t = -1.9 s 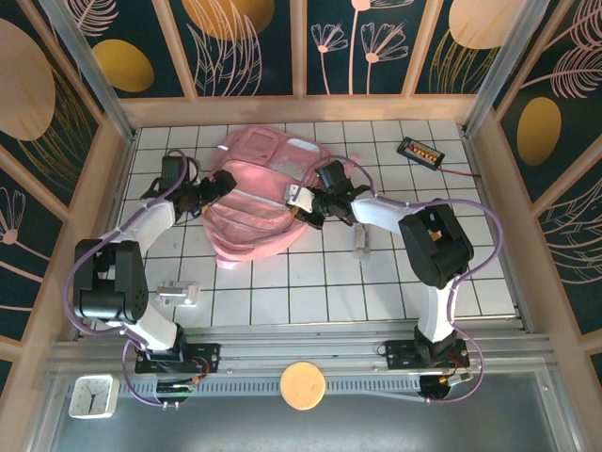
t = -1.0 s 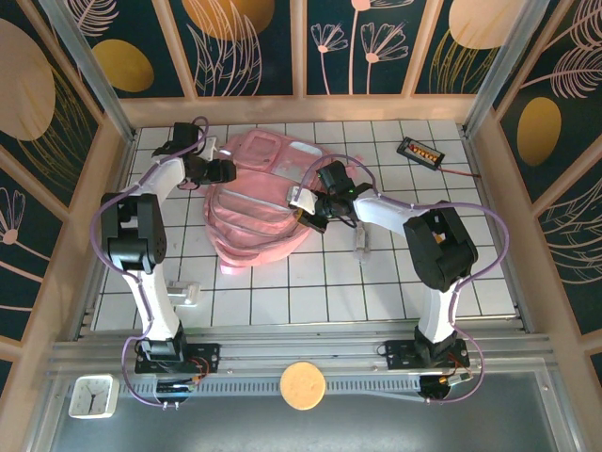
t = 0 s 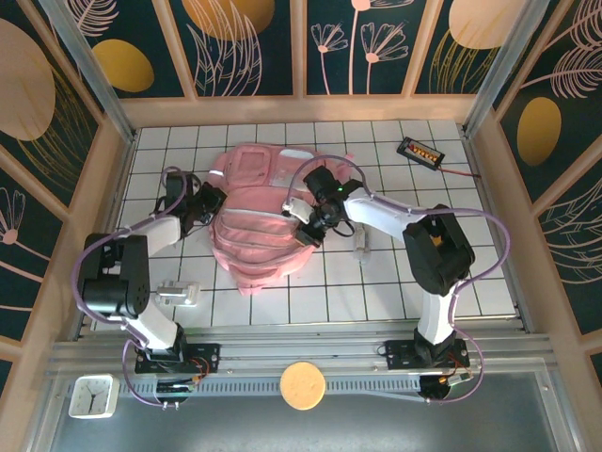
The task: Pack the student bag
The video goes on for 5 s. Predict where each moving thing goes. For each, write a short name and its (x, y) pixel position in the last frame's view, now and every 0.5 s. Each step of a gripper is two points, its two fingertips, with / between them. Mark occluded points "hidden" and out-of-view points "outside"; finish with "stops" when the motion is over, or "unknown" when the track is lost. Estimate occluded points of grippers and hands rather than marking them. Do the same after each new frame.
pink backpack: (267, 210) (263, 212) (254, 213) (252, 211) (250, 204) stops
robot's left gripper: (224, 197)/(224, 197) (219, 189)/(219, 188) (230, 183)/(231, 183) (224, 189)/(230, 184) (225, 235)/(240, 231) (223, 237)/(240, 234) (223, 238)/(240, 235) (227, 234)/(244, 232) (245, 237)/(262, 237) (248, 236)/(262, 238) (265, 239)/(265, 239)
robot's right gripper: (298, 240)/(298, 240) (281, 246)/(281, 246) (257, 245)/(259, 246) (274, 230)/(287, 238) (268, 219)/(278, 225) (275, 212)/(287, 220) (284, 209)/(294, 216) (287, 205)/(287, 205) (286, 204)/(286, 204) stops

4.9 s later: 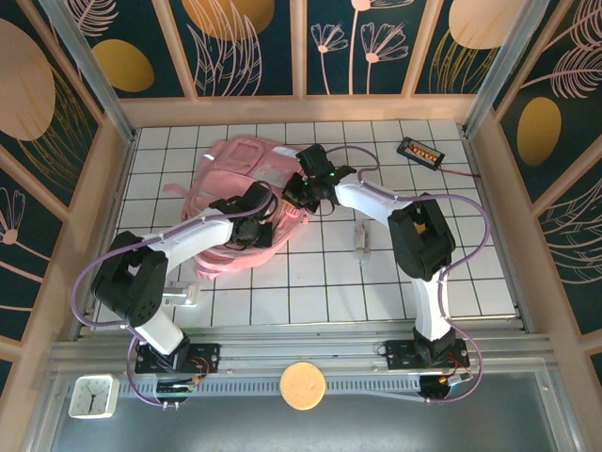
pink backpack: (249, 202) (254, 199) (273, 194) (283, 194) (285, 194) (285, 194) (286, 192) stops
robot's left gripper: (260, 239)/(267, 239) (258, 237)/(259, 237) (222, 222)/(222, 222) (214, 199)/(221, 199) (248, 212)/(266, 218) (254, 217)/(270, 224) (261, 217)/(268, 220) (268, 219)/(268, 219) (267, 217)/(268, 217) (265, 220)/(266, 220) (229, 194)/(229, 194)
robot's right gripper: (285, 201)/(285, 201) (290, 202)/(290, 202) (315, 193)/(315, 193) (319, 182)/(330, 186) (303, 204)/(316, 213) (300, 202)/(312, 211) (299, 202)/(311, 212) (297, 200)/(309, 210) (297, 213)/(309, 225) (300, 208)/(300, 208) (312, 201)/(312, 201)

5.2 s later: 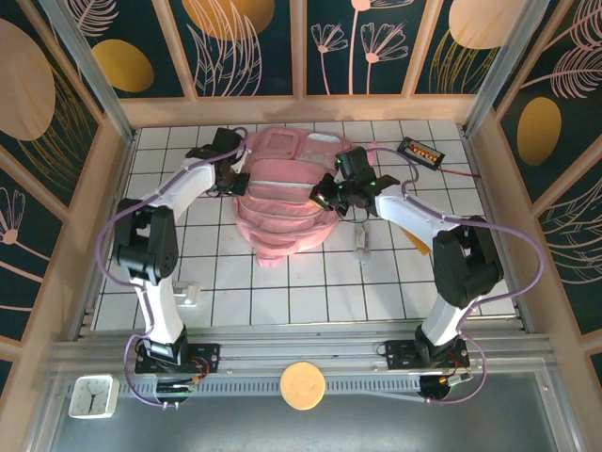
pink backpack: (290, 189) (299, 186) (299, 186) (292, 188) (285, 190) (279, 191) (275, 192) (271, 193) stops
slim clear stationery case: (361, 240) (361, 240) (361, 240) (361, 240) (361, 240) (361, 240) (361, 240) (361, 240) (348, 224) (293, 186) (276, 178)
robot's left gripper: (233, 188)/(234, 189) (205, 170)/(232, 173) (260, 169)/(283, 194) (282, 172)/(286, 178) (274, 162)/(274, 162) (249, 163)/(250, 163) (259, 170)/(259, 170) (261, 171)/(262, 171) (262, 172)/(263, 172) (269, 170)/(269, 170) (265, 166)/(266, 166)
robot's right gripper: (312, 199)/(313, 200) (318, 196)/(318, 196) (310, 183)/(310, 183) (309, 178)/(309, 178) (311, 148)/(332, 167) (379, 197)/(405, 216) (350, 234)/(376, 239) (354, 238)/(370, 240) (347, 228)/(361, 232) (287, 167)/(295, 177) (271, 161)/(283, 180)

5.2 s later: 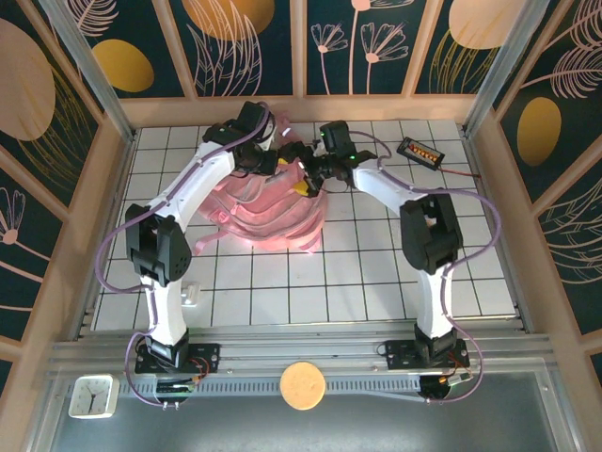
small orange notebook: hidden (422, 234) (422, 234) (408, 226) (389, 216) (317, 180) (298, 177) (278, 174) hidden hidden hidden
robot's left gripper: (268, 167)/(269, 168) (275, 174)/(275, 175) (275, 180)/(276, 180) (275, 180)/(276, 180) (275, 179)/(275, 180) (273, 171)/(274, 171) (273, 170)/(273, 170) (274, 170)/(275, 170) (264, 162)/(295, 166) (196, 205)/(220, 187) (216, 210)/(225, 196)
robot's right gripper: (276, 162)/(293, 186) (420, 195)/(435, 224) (429, 224)/(445, 252) (423, 234)/(424, 236) (406, 216)/(406, 216) (337, 179)/(337, 179) (296, 174)/(296, 174) (284, 166)/(289, 173) (309, 166)/(319, 180) (293, 182)/(318, 198) (268, 204)/(296, 213)

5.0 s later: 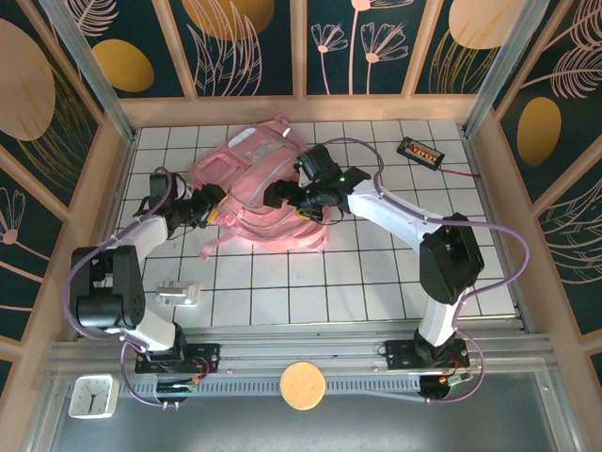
pink backpack: (263, 186) (263, 186) (270, 186) (279, 186) (281, 185) (281, 185) (280, 185) (275, 186) (268, 185) stops
robot's left gripper: (216, 210)/(225, 196) (223, 205)/(226, 200) (237, 205)/(237, 204) (254, 203)/(254, 203) (257, 205)/(258, 205) (258, 205)/(258, 204) (256, 207)/(257, 207) (244, 206)/(244, 206) (224, 193)/(227, 190) (230, 229)/(235, 217) (254, 222)/(256, 215)
robot's right gripper: (268, 204)/(296, 213) (268, 198)/(296, 208) (262, 215)/(293, 219) (276, 219)/(294, 220) (279, 216)/(295, 217) (284, 215)/(293, 216) (290, 217)/(291, 217) (309, 217)/(309, 217) (281, 212)/(281, 212) (269, 211)/(269, 211) (267, 214)/(268, 214)

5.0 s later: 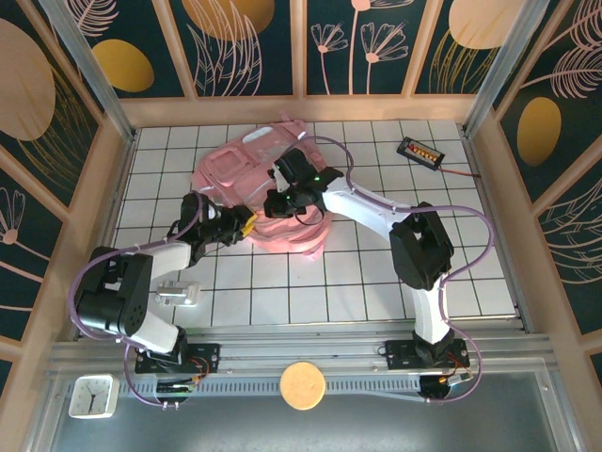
pink backpack: (264, 186) (263, 186) (261, 189) (265, 190) (270, 191) (274, 192) (274, 192) (275, 192) (270, 191) stops
robot's left gripper: (254, 222)/(256, 215) (248, 218)/(249, 218) (228, 219)/(228, 219) (215, 207)/(217, 206) (207, 218)/(220, 206) (231, 214)/(237, 200) (242, 212)/(242, 211) (243, 213)/(243, 213) (234, 218)/(237, 212) (199, 211)/(219, 191) (159, 217)/(190, 203)
robot's right gripper: (267, 214)/(268, 214) (285, 212)/(285, 212) (304, 188)/(304, 188) (296, 207)/(296, 207) (272, 219)/(272, 219) (270, 219)/(271, 219) (270, 222)/(270, 222) (300, 218)/(301, 218) (311, 195)/(332, 198) (366, 157)/(396, 161) (398, 195)/(429, 198)

